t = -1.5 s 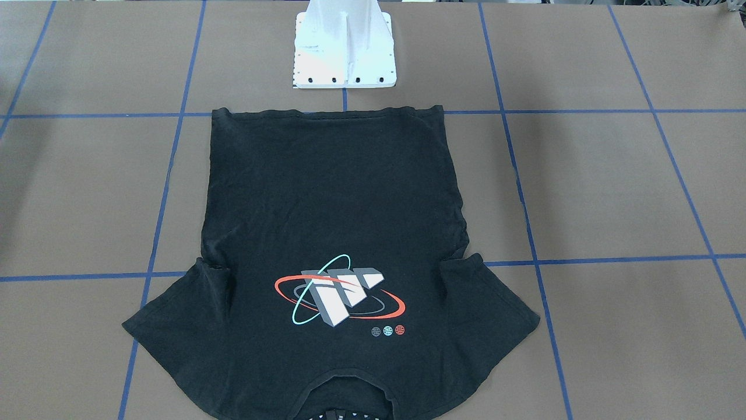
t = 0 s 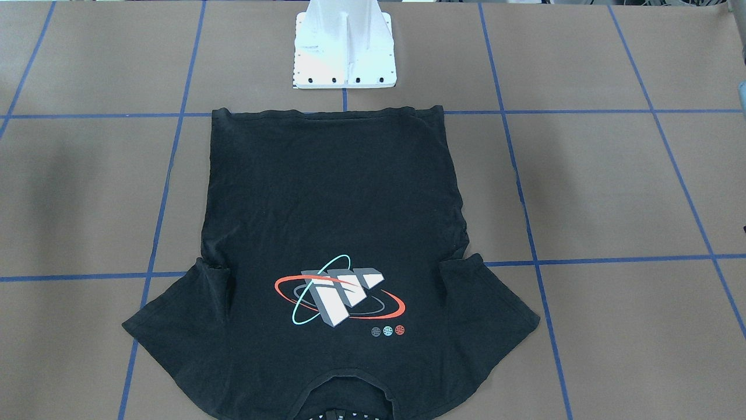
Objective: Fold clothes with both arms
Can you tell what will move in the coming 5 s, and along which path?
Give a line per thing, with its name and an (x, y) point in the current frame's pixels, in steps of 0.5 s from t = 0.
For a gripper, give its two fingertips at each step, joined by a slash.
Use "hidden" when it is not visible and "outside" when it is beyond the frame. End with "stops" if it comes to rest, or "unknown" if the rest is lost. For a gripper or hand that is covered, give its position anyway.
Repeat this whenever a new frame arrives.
robot's left gripper: outside (735, 301)/(680, 283) (679, 325)/(632, 313) (659, 334)/(613, 323) stops
robot's right gripper: outside (21, 297)/outside (94, 318)/(43, 336) (151, 323)/(103, 341) (151, 323)/(111, 337) (147, 325)/(113, 336) (141, 328)/(122, 335) (137, 330)/(136, 330) (160, 319)/(159, 320) (254, 321)/(254, 321) (292, 338)/(292, 338)

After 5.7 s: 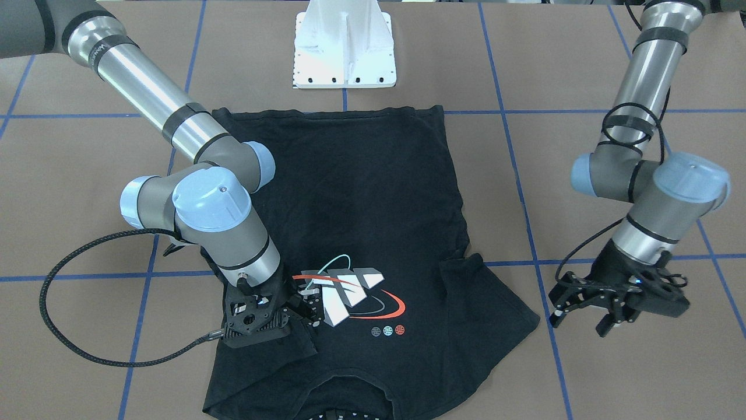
robot's left gripper: (598, 334)/(554, 325) (556, 329)/(517, 322) (545, 328)/(514, 323) (542, 328)/(518, 325) (543, 327)/(520, 324) (542, 327)/(521, 324) (539, 327)/(523, 325) (530, 326)/(530, 326) (522, 323)/(521, 323) (465, 319)/(464, 319) (398, 342)/(397, 342)
robot's right gripper: (314, 332)/(284, 339) (315, 320)/(267, 332) (313, 321)/(264, 333) (311, 323)/(262, 334) (310, 323)/(260, 335) (308, 324)/(259, 335) (307, 324)/(257, 335) (305, 325)/(256, 336) (304, 325)/(255, 336) (292, 322)/(243, 333) (275, 321)/(227, 330)

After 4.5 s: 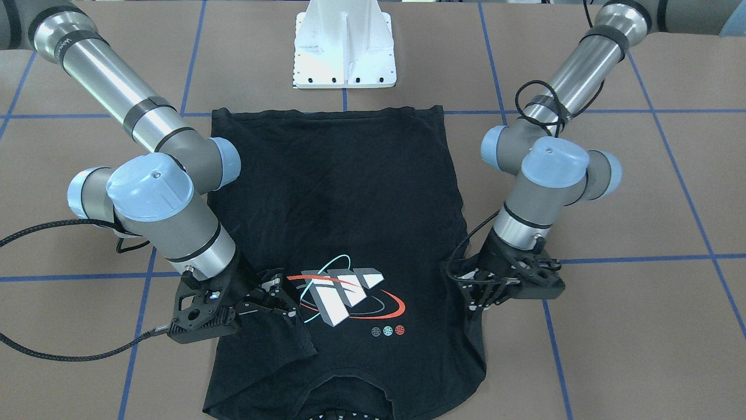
robot's left gripper: (472, 318)/(471, 318) (401, 340)/(400, 340) (386, 342)/(379, 342) (430, 299)/(390, 297) (472, 221)/(438, 211) (514, 170)/(486, 157) (521, 159)/(495, 144) stops
robot's right gripper: (293, 323)/(244, 333) (276, 321)/(228, 330) (270, 322)/(222, 332) (270, 309)/(224, 317) (230, 247)/(190, 250) (207, 171)/(172, 174) (232, 129)/(198, 131) (237, 113)/(204, 115) (238, 112)/(208, 115) (237, 113)/(211, 115) (233, 113)/(217, 114)

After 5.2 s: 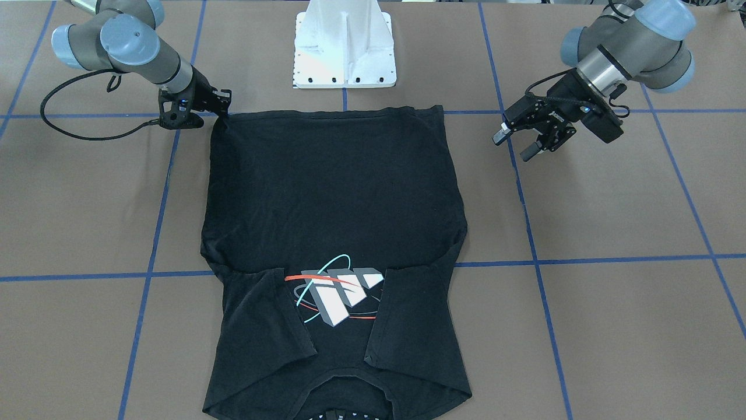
robot's left gripper: (520, 159)/(494, 144) (516, 156)/(491, 141) (477, 127)/(453, 116) (451, 111)/(427, 104) (447, 113)/(422, 108) (446, 112)/(421, 107) (443, 110)/(420, 106) (440, 110)/(419, 106) (437, 109)/(419, 106) (435, 110)/(421, 107) (430, 111)/(429, 110)
robot's right gripper: (226, 114)/(224, 114) (227, 111)/(225, 111) (229, 100)/(227, 100) (230, 94)/(228, 95) stops

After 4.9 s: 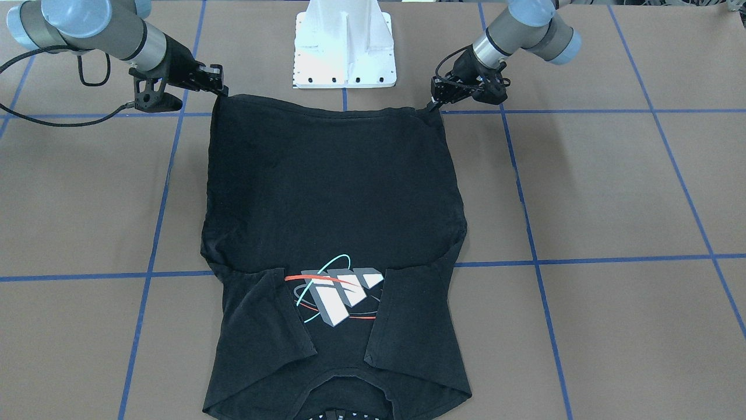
black printed T-shirt: (333, 264) (330, 236) (326, 208) (324, 198) (325, 207) (325, 215) (325, 228) (325, 241) (325, 249) stops
robot's left gripper: (430, 110)/(427, 110) (431, 98)/(430, 98) (447, 71)/(446, 71) (445, 52)/(443, 51) (436, 40)/(435, 39) (447, 67)/(446, 66) (454, 143)/(453, 143) (477, 216)/(475, 217) (480, 238)/(479, 238) (457, 253)/(455, 254) (469, 270)/(467, 270)
robot's right gripper: (227, 93)/(225, 93) (227, 90)/(226, 90) (197, 59)/(196, 59) (172, 40)/(171, 40) (180, 61)/(179, 61) (179, 105)/(178, 105) (179, 170)/(177, 171) (163, 231)/(161, 231) (164, 267)/(162, 267) (179, 275)/(177, 275) (181, 283)/(179, 283)

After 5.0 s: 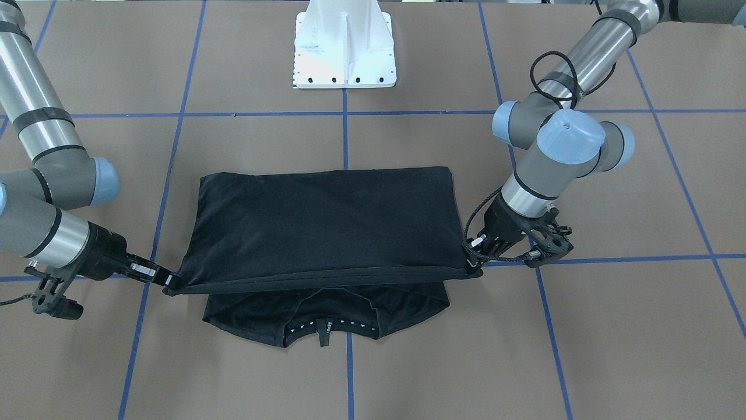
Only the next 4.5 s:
robot's left gripper: (469, 271)/(468, 271) (472, 276)/(471, 277) (475, 286)/(474, 286) (480, 297)/(479, 298) (480, 300)/(479, 300) (471, 300)/(470, 301) (475, 297)/(464, 302) (483, 284)/(452, 295) (486, 268)/(454, 276) (486, 261)/(454, 268)
robot's right gripper: (180, 283)/(179, 283) (173, 293)/(172, 293) (168, 300)/(166, 299) (168, 303)/(166, 302) (167, 305)/(165, 304) (174, 306)/(172, 306) (179, 308)/(169, 304) (194, 295)/(165, 284) (207, 233)/(178, 228) (232, 190)/(204, 185)

